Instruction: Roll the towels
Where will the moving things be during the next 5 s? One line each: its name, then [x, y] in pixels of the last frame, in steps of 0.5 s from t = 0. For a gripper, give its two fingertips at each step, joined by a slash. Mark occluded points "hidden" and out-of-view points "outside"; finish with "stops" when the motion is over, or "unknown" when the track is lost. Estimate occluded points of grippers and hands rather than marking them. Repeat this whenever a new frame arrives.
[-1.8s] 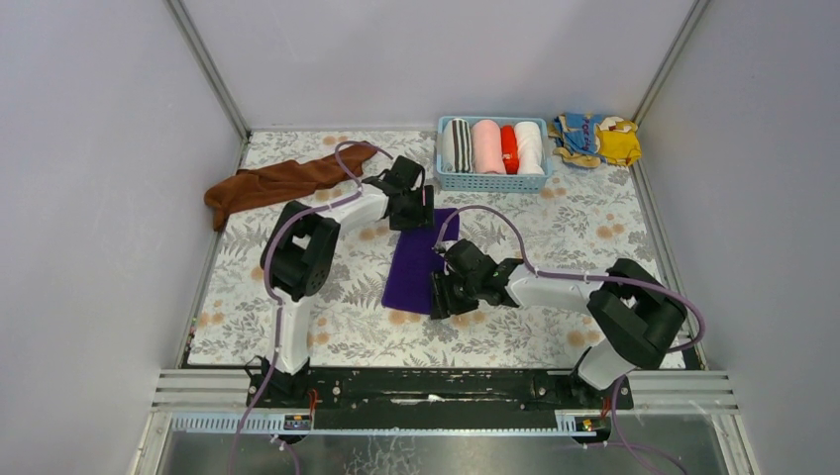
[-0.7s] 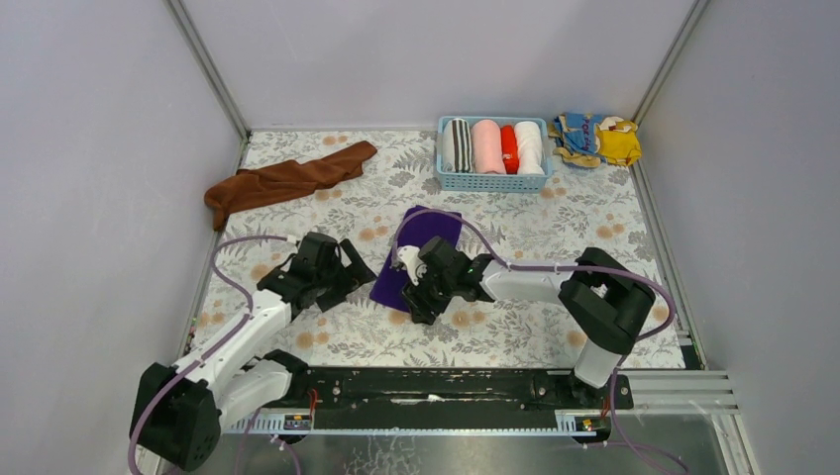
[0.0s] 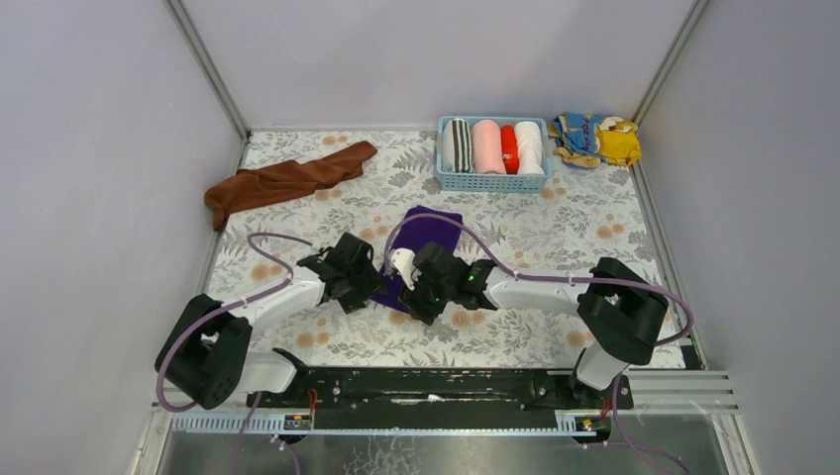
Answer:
left gripper: [385, 289]/[354, 312] [383, 283]/[362, 302] [378, 284]/[355, 302] [376, 281]/[344, 308] [376, 289]/[347, 314] [375, 287]/[360, 301] [370, 294]/[351, 311] [364, 301]/[341, 321] [365, 291]/[339, 313] [370, 278]/[341, 302] [374, 289]/[349, 309]
right gripper: [423, 323]/[400, 298] [423, 323]/[397, 303] [422, 323]/[399, 303] [418, 319]/[416, 285] stops

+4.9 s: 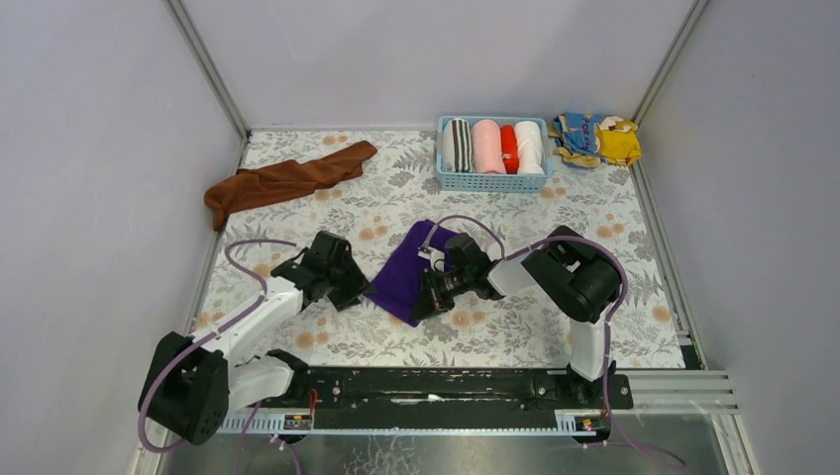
left gripper: [374, 289]/[348, 310] [374, 290]/[358, 303] [376, 285]/[360, 299] [378, 282]/[362, 297] [378, 280]/[356, 297] [375, 276]/[346, 299] [372, 272]/[335, 300] [374, 285]/[341, 313] [381, 289]/[357, 309] stops
right gripper: [416, 318]/[420, 286] [417, 318]/[421, 286] [413, 321]/[402, 291] [412, 323]/[391, 297] [414, 323]/[394, 297] [415, 322]/[402, 294] [416, 321]/[411, 291] [413, 320]/[422, 291] [418, 317]/[426, 285] [419, 322]/[415, 293] [419, 329]/[401, 304]

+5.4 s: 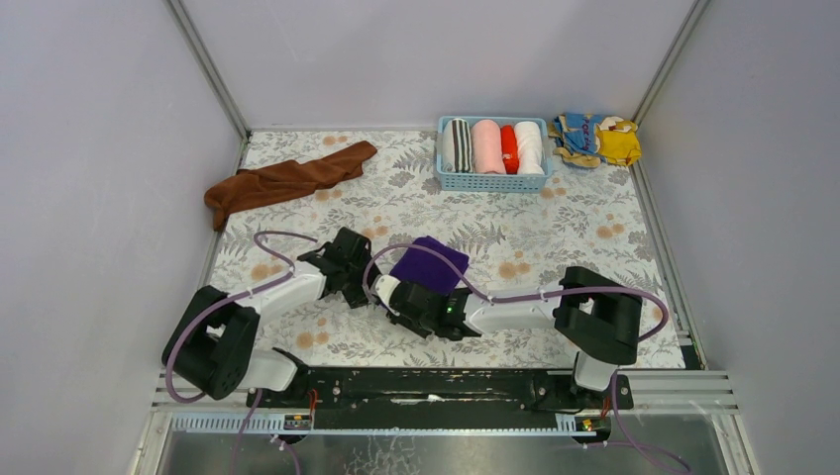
purple towel: [423, 277] [415, 289] [415, 291] [415, 290] [422, 284] [423, 281] [419, 286] [414, 297] [417, 296] [422, 292] [425, 289]
left gripper: [382, 282]/[360, 306] [380, 282]/[343, 312] [387, 286]/[352, 313] [393, 285]/[363, 307] [392, 283]/[365, 306] [386, 281]/[361, 306] [383, 280]/[355, 307] [389, 280]/[350, 310] [400, 284]/[367, 309] [401, 283]/[374, 306] [400, 279]/[375, 305]
right gripper: [419, 335]/[389, 314] [415, 327]/[415, 294] [415, 323]/[424, 290] [420, 317]/[422, 279] [421, 339]/[398, 312] [422, 335]/[393, 313] [421, 324]/[404, 299] [417, 321]/[427, 285] [425, 321]/[432, 282] [426, 332]/[412, 299] [425, 336]/[397, 311]

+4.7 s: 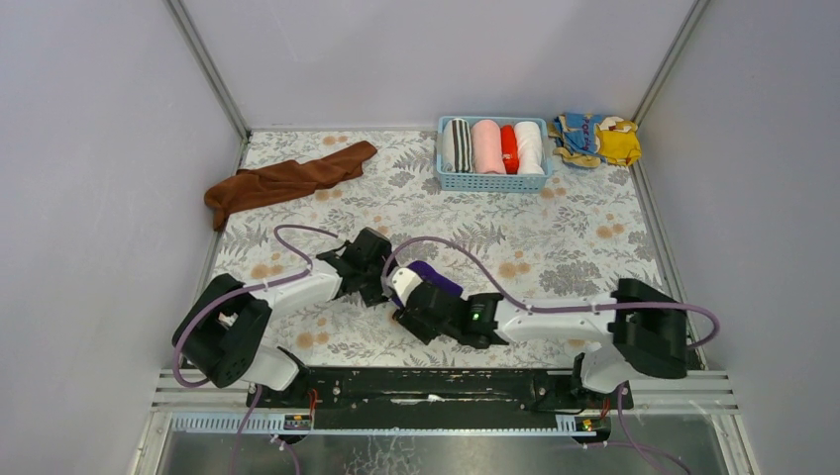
purple towel: [425, 289] [424, 289] [418, 295] [411, 303] [410, 302] [411, 298] [411, 296] [407, 298] [402, 301] [403, 305] [416, 295]
left gripper: [399, 281]/[375, 304] [400, 278]/[374, 305] [397, 281]/[367, 310] [392, 286]/[358, 316] [395, 286]/[363, 312] [400, 285]/[373, 306] [402, 283]/[378, 301] [387, 279]/[364, 304] [386, 280]/[364, 303] [386, 277]/[367, 301] [380, 255]/[352, 281]
right gripper: [423, 341]/[394, 315] [427, 331]/[399, 307] [424, 326]/[407, 295] [419, 322]/[414, 281] [417, 328]/[409, 293] [416, 337]/[400, 313] [417, 341]/[393, 325] [423, 324]/[399, 300] [421, 323]/[398, 294] [415, 328]/[386, 302] [428, 317]/[398, 291]

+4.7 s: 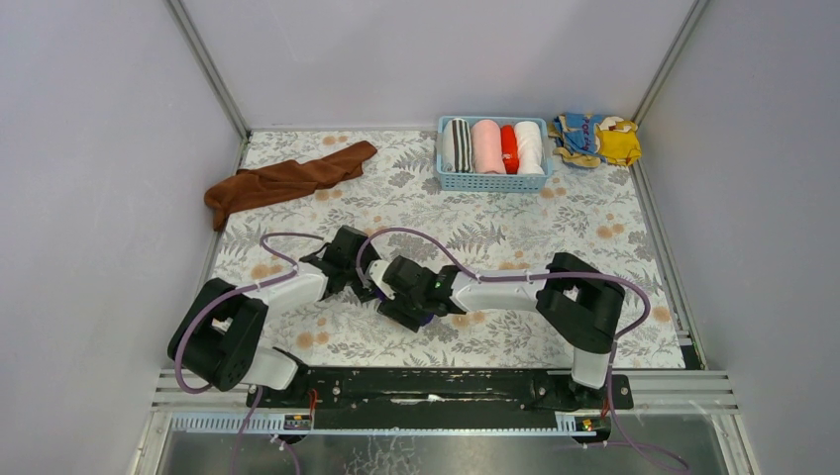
purple towel: [404, 307] [422, 289] [463, 232] [510, 158] [517, 143] [514, 148] stops
left gripper: [386, 276]/[367, 300] [377, 245]/[345, 272] [356, 227]/[318, 251] [336, 228]/[301, 247] [333, 231]/[299, 249] [331, 231]/[297, 249] [330, 232]/[296, 250] [334, 223]/[301, 241] [351, 189]/[319, 207] [363, 165]/[333, 181] [351, 171]/[329, 183]
right gripper: [413, 329]/[381, 306] [435, 311]/[406, 284] [474, 251]/[451, 230] [511, 176]/[492, 169] [517, 160]/[497, 158] [522, 161]/[499, 160] [527, 163]/[499, 161] [529, 176]/[502, 168] [524, 218]/[519, 191] [519, 251]/[531, 209] [515, 253]/[528, 211]

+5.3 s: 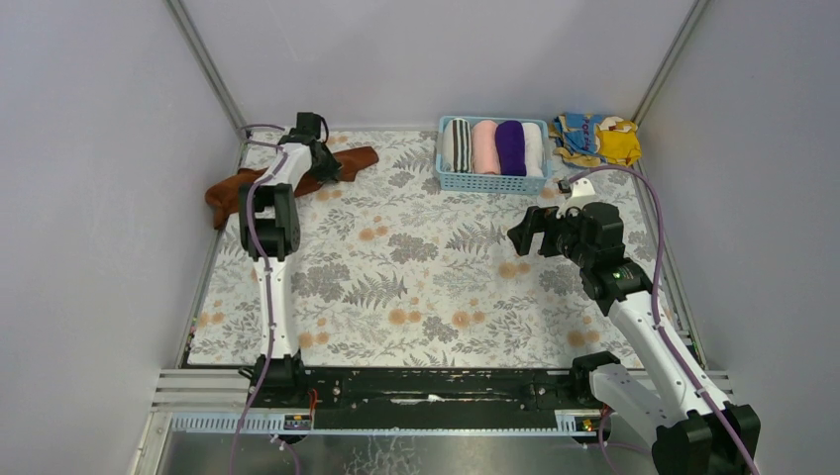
brown towel: [286, 181] [388, 233] [422, 249] [429, 252] [428, 252] [418, 256] stops
left gripper: [340, 171]/[327, 181] [436, 254]/[424, 260] [460, 248]/[427, 261] [402, 208]/[366, 230] [392, 221]/[366, 235] [373, 252]/[344, 274] [356, 279]/[322, 311] [360, 242]/[327, 267] [358, 228]/[333, 244] [345, 245]/[328, 258] [334, 250]/[321, 264]
right gripper: [515, 253]/[528, 211] [516, 256]/[529, 214] [515, 264]/[526, 223] [484, 260]/[497, 221] [440, 253]/[445, 217] [452, 275]/[450, 239] [466, 302]/[457, 264] [474, 286]/[462, 248] [468, 277]/[454, 242] [460, 271]/[448, 237] [501, 257]/[488, 245]

